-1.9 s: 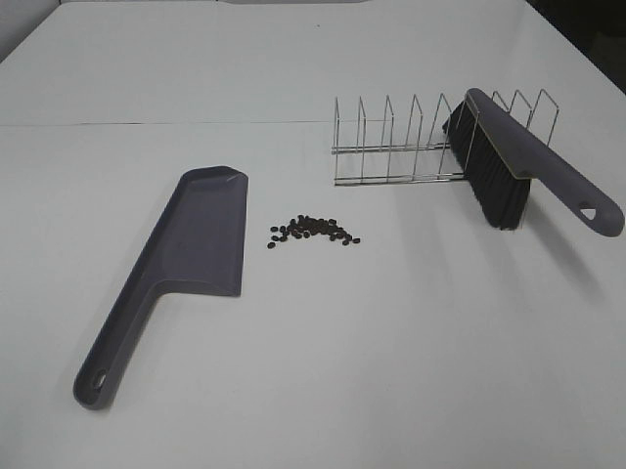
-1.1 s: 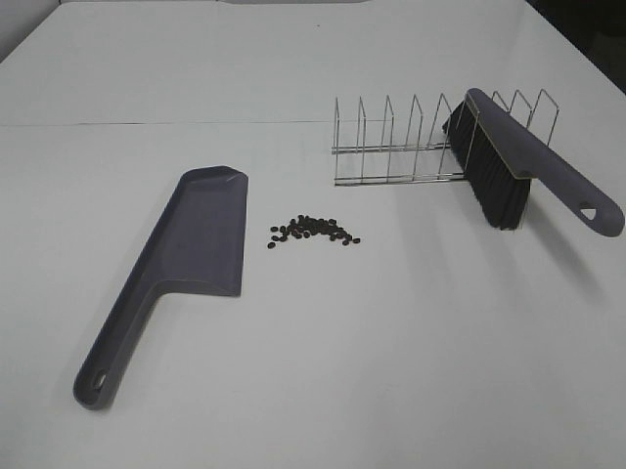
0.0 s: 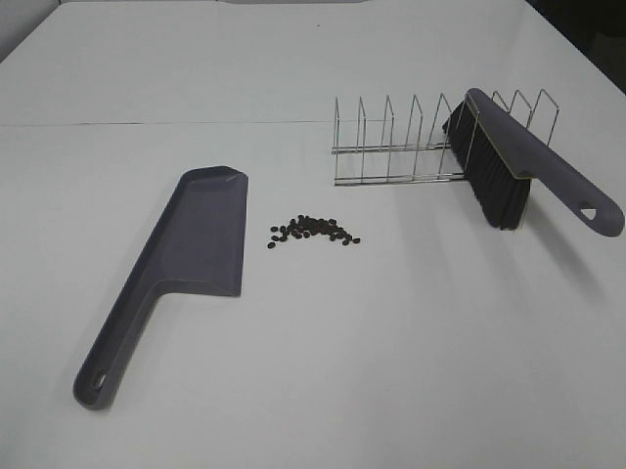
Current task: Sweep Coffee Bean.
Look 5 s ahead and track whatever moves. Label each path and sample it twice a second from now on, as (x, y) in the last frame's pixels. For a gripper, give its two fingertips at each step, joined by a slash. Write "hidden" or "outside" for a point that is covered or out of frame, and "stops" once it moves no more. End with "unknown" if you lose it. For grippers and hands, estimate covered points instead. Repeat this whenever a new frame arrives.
left gripper: outside outside outside outside outside outside outside (22, 307)/(132, 314) (50, 306)/(153, 314) (82, 311)/(167, 319) (108, 315)/(160, 319)

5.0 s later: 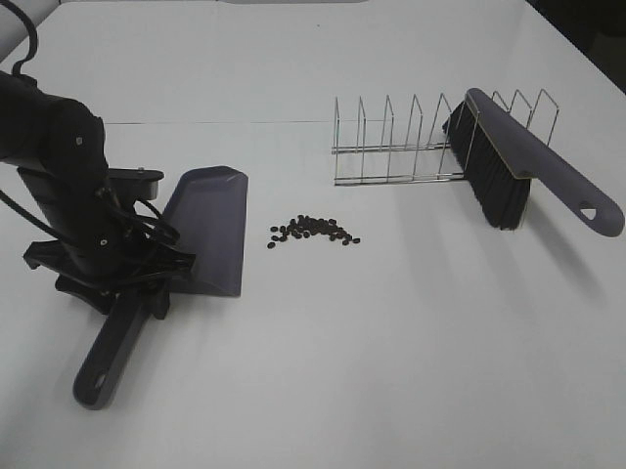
gray dustpan: (176, 266) (175, 264) (172, 268) (167, 265) (162, 260) (161, 260) (161, 260) (161, 260) (160, 262) stops
left gripper: (108, 315)/(160, 319) (113, 312)/(151, 316) (108, 314)/(145, 319) (100, 308)/(137, 315) (94, 300)/(131, 307) (94, 300)/(131, 307) (94, 300)/(131, 307) (94, 300)/(131, 307) (92, 302)/(129, 309) (90, 303)/(127, 310) (87, 303)/(124, 311)
right gripper: outside outside outside outside outside outside outside (512, 106)/(607, 107) (486, 140)/(574, 138) (473, 167)/(543, 162) (490, 167)/(532, 161)

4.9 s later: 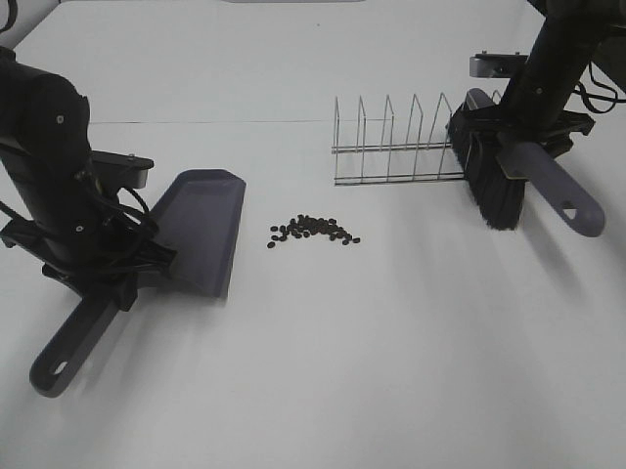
gray dustpan: (158, 263) (152, 263) (146, 263) (160, 271) (173, 270) (180, 263) stops
gray brush with black bristles: (516, 164) (527, 141) (538, 118) (541, 111) (536, 142) (505, 204) (429, 252) (336, 264) (244, 261) (257, 248) (320, 220)
dark coffee beans: (312, 230) (312, 230) (312, 230) (312, 230) (312, 230) (312, 230) (310, 230) (273, 230) (208, 232) (203, 236) (202, 238)
left gripper: (88, 303)/(125, 311) (83, 303)/(121, 311) (79, 304)/(116, 311) (94, 312)/(131, 320) (109, 311)/(145, 320) (117, 302)/(154, 311) stops
right gripper: (486, 172)/(528, 166) (499, 153)/(542, 147) (513, 134)/(557, 128) (515, 130)/(560, 123) (511, 163)/(558, 155) (481, 224)/(523, 216) (403, 267)/(439, 259) (313, 272)/(351, 269) (219, 256)/(263, 264) (231, 251)/(275, 254) (295, 231)/(335, 225)

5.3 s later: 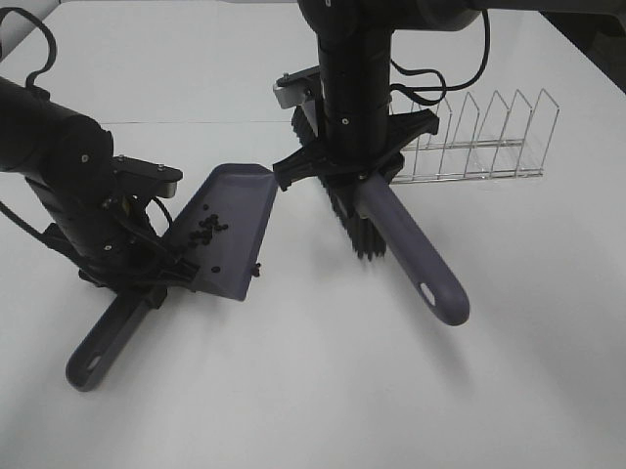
gray brush with black bristles: (373, 203) (394, 206) (338, 251) (259, 253) (235, 225) (255, 177) (294, 132) (370, 144) (532, 205) (562, 230) (546, 218)
dark coffee beans: (202, 238) (202, 238) (202, 239) (195, 242) stops
right gripper: (348, 213)/(384, 202) (371, 218)/(402, 204) (311, 260)/(346, 252) (230, 255)/(271, 255) (203, 229)/(247, 228) (227, 189)/(270, 183) (271, 150)/(311, 140) (344, 162)/(386, 153) (508, 231)/(554, 222) (540, 251)/(583, 243) (519, 239)/(561, 232)

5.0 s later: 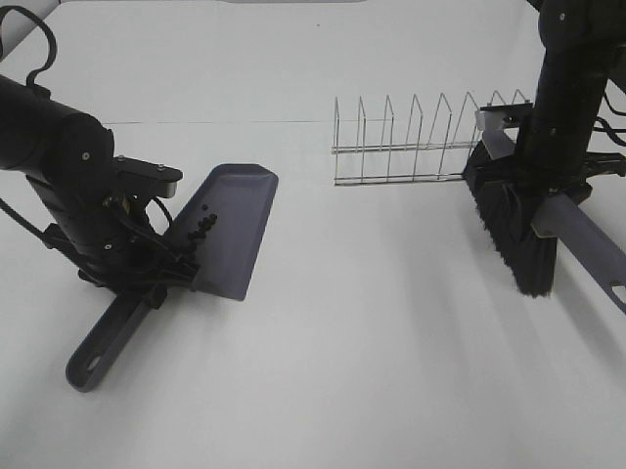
gray dustpan: (183, 261) (183, 261) (182, 261) (184, 262) (188, 261) (191, 261) (195, 260) stops
gray brush with black bristles: (546, 218) (525, 182) (513, 166) (512, 164) (517, 166) stops
dark coffee beans: (192, 245) (192, 245) (190, 246) (190, 249) (190, 251) (190, 253) (189, 256) stops
left gripper: (119, 300)/(156, 308) (119, 300)/(156, 308) (119, 301)/(156, 309) (122, 302)/(158, 310) (126, 303)/(163, 311) (130, 305)/(167, 312) (110, 301)/(165, 306) (90, 298)/(162, 300) outside outside outside
right gripper: (519, 239)/(561, 232) (500, 197)/(539, 190) (487, 178)/(527, 173) (486, 145)/(531, 143) (490, 93)/(543, 95) (494, 42)/(555, 47) outside outside outside outside outside

